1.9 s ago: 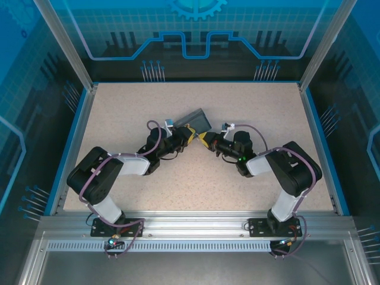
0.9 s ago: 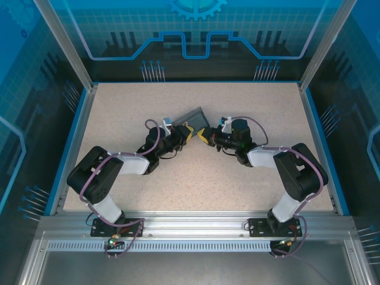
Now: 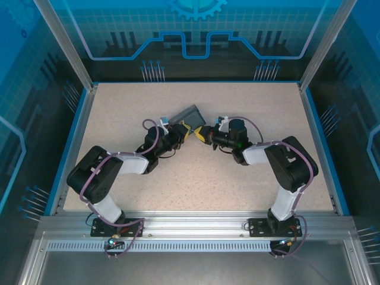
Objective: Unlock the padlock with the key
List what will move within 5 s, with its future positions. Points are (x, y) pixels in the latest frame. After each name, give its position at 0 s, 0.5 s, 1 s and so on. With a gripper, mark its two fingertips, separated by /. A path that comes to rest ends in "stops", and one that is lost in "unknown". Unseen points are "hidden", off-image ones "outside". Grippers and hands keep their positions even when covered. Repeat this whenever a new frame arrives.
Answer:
blue Starry Night tin box: (187, 122) (185, 121) (187, 122) (188, 123) (189, 124) (189, 124) (189, 126) (189, 128) stops
small blue padlock: (185, 126) (184, 125) (185, 126) (186, 127) (187, 129) (187, 130) (189, 135) (191, 138) (193, 136) stops
small silver key: (193, 131) (192, 130) (192, 131) (193, 132) (192, 134) (192, 136) (193, 141) stops
robot's left gripper: (190, 130)/(190, 128) (188, 129)/(189, 128) (189, 130)/(189, 128) (190, 131)/(190, 130) (190, 132)/(191, 131) (189, 133)/(190, 132) (191, 136)/(191, 134) (192, 140)/(192, 139) (193, 139)/(193, 138) stops
robot's right gripper: (195, 132)/(195, 132) (194, 131)/(194, 131) (194, 132)/(194, 132) (195, 133)/(195, 133) (193, 134)/(193, 134) (192, 134)/(192, 135) (192, 131)/(197, 142) (199, 128)/(208, 127) (199, 147)/(203, 142) (197, 150)/(200, 145) (196, 148)/(199, 143)

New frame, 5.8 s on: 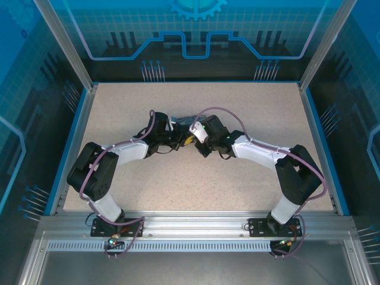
robot's right gripper: (197, 144)/(198, 143) (197, 143)/(198, 143) (199, 139)/(204, 136) (197, 143)/(201, 138) (195, 143)/(199, 138) (196, 141)/(199, 137) (196, 141)/(196, 140) (196, 140)/(196, 140) (197, 138)/(200, 136) stops

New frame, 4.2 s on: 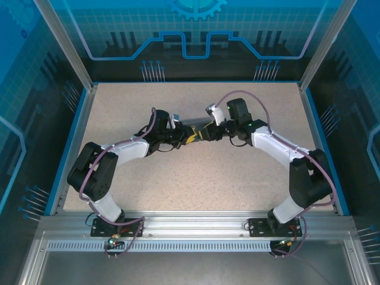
small blue padlock: (195, 133) (195, 133) (195, 133) (195, 133) (195, 133) (194, 140) (195, 148) (192, 149) (192, 148) (194, 144) (194, 144)
small silver key: (198, 140) (198, 140) (198, 140) (198, 140) (198, 140) (197, 147) (195, 155) (196, 155) (197, 154) (197, 150) (197, 150)
robot's left gripper: (195, 136)/(196, 135) (195, 137)/(196, 136) (195, 137)/(196, 136) (195, 136)/(195, 135) (195, 136)/(196, 135) (193, 142)/(194, 141) (189, 151)/(196, 145) (180, 150)/(193, 141) (169, 141)/(182, 131) (168, 140)/(182, 131) (169, 137)/(183, 128)
robot's right gripper: (200, 133)/(204, 130) (197, 144)/(201, 139) (197, 141)/(200, 138) (198, 140)/(198, 139) (197, 140)/(201, 137) (202, 140)/(207, 139) (197, 145)/(202, 145) (196, 147)/(203, 147) (196, 147)/(203, 147) (200, 137)/(207, 138) (200, 145)/(206, 144)

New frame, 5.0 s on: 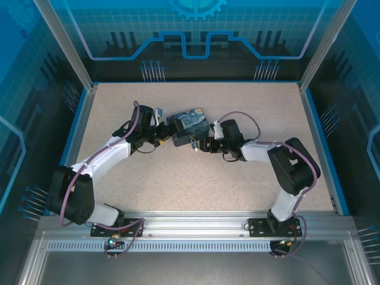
small silver key: (197, 150) (196, 150) (196, 150) (195, 150) (195, 150) (195, 150) (194, 150) (193, 149) (193, 148) (189, 148) (187, 144)
robot's left gripper: (169, 137)/(183, 128) (169, 138)/(183, 129) (169, 138)/(183, 129) (169, 138)/(183, 129) (170, 138)/(184, 128) (170, 137)/(184, 128) (163, 135)/(179, 127) (156, 139)/(174, 132) (156, 135)/(174, 129) stops
robot's right gripper: (200, 145)/(206, 144) (196, 142)/(201, 142) (194, 145)/(199, 144) (193, 146)/(197, 145) (192, 147)/(196, 146) (193, 146)/(195, 146) (194, 146)/(195, 146) (194, 146)/(195, 146) (195, 145)/(195, 145) (191, 145)/(191, 145) (191, 143)/(191, 143)

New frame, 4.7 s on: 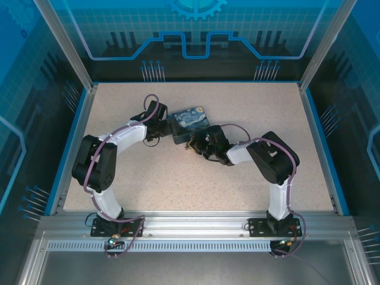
blue Starry Night tin box: (189, 125) (187, 123) (186, 121) (188, 121) (190, 122) (192, 123) (192, 122) (191, 122) (190, 121) (192, 120) (196, 120)
small blue padlock: (191, 142) (192, 137) (194, 132) (197, 132) (201, 134) (204, 134) (204, 134) (201, 134) (201, 131) (204, 131) (208, 131)
small silver key: (187, 148) (188, 142) (189, 138) (194, 138) (197, 141) (202, 140) (201, 140) (197, 139) (197, 138) (200, 137) (205, 137)
robot's right gripper: (190, 144)/(190, 145) (189, 141)/(189, 141) (193, 131)/(193, 131) (197, 134)/(197, 135) (202, 136)/(202, 137) (205, 137)/(206, 137) (204, 136)/(204, 137) (200, 136)/(200, 136) (200, 133)/(201, 134) (204, 133)/(205, 133) (204, 129)/(204, 129)

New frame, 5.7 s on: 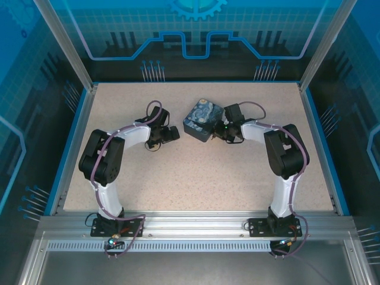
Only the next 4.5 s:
small blue padlock: (216, 131) (213, 132) (212, 132) (213, 132) (213, 130) (214, 128) (217, 126) (221, 126) (226, 131) (229, 145)
small silver key: (213, 137) (209, 139) (209, 140) (209, 139) (209, 135) (210, 133) (214, 132) (219, 132) (223, 139) (227, 151)
robot's left gripper: (157, 143)/(174, 137) (156, 141)/(174, 134) (171, 124)/(190, 119) (173, 126)/(193, 123) (174, 125)/(193, 123) (175, 125)/(193, 123) (175, 125)/(193, 123) (175, 125)/(193, 123) (173, 126)/(192, 124) (163, 123)/(184, 120)
robot's right gripper: (215, 134)/(216, 134) (212, 134)/(213, 134) (212, 135)/(212, 135) (213, 135)/(213, 135) (212, 131)/(213, 131) (215, 129)/(215, 129) (216, 126)/(216, 126) (222, 130)/(222, 130) (227, 131)/(227, 131) (230, 146)/(230, 146)

